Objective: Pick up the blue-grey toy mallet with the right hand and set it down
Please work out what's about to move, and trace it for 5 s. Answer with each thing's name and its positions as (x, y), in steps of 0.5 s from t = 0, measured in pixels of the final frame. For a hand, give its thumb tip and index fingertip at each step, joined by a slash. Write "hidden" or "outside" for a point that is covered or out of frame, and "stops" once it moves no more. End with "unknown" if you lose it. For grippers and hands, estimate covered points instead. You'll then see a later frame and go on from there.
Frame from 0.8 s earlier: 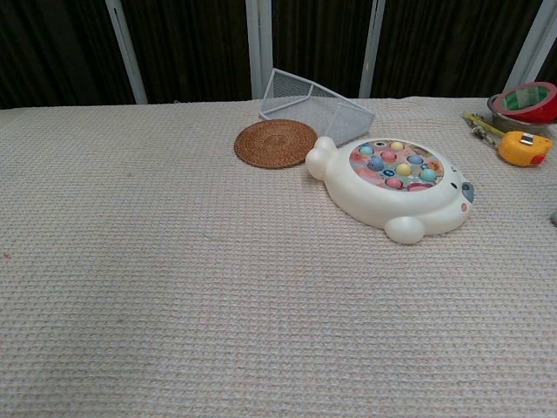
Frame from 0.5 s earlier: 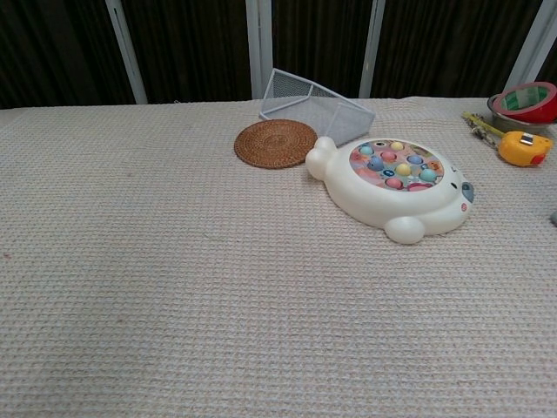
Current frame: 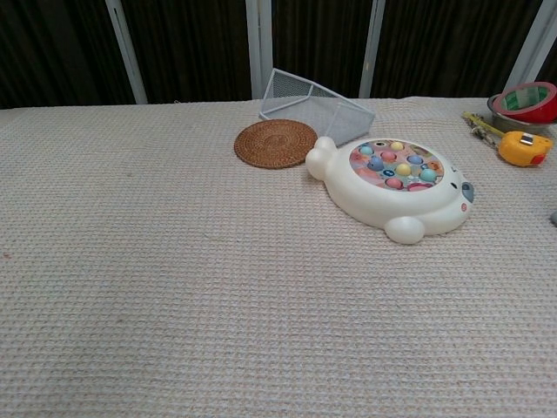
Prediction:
blue-grey toy mallet: (554, 218) (554, 218) (554, 218) (554, 218) (554, 218) (554, 218) (554, 218) (554, 217) (554, 212) (547, 182) (508, 149)

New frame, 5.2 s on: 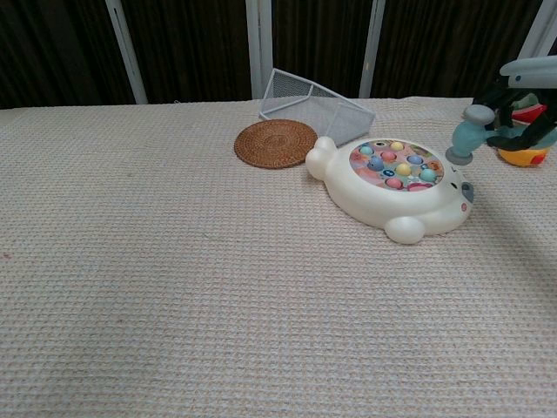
blue-grey toy mallet: (491, 136) (466, 150) (461, 146) (459, 153) (490, 145) (529, 174) (540, 201) (544, 214) (544, 214) (543, 207) (542, 204)
right robot hand: (489, 142)/(484, 125) (462, 156)/(456, 141) (456, 152)/(451, 137) (453, 160)/(449, 144) (486, 152)/(482, 136) (535, 185)/(529, 167) (549, 212)/(542, 194) (554, 230)/(535, 204) (555, 226)/(531, 196) (555, 218)/(529, 187) (554, 212)/(528, 182)

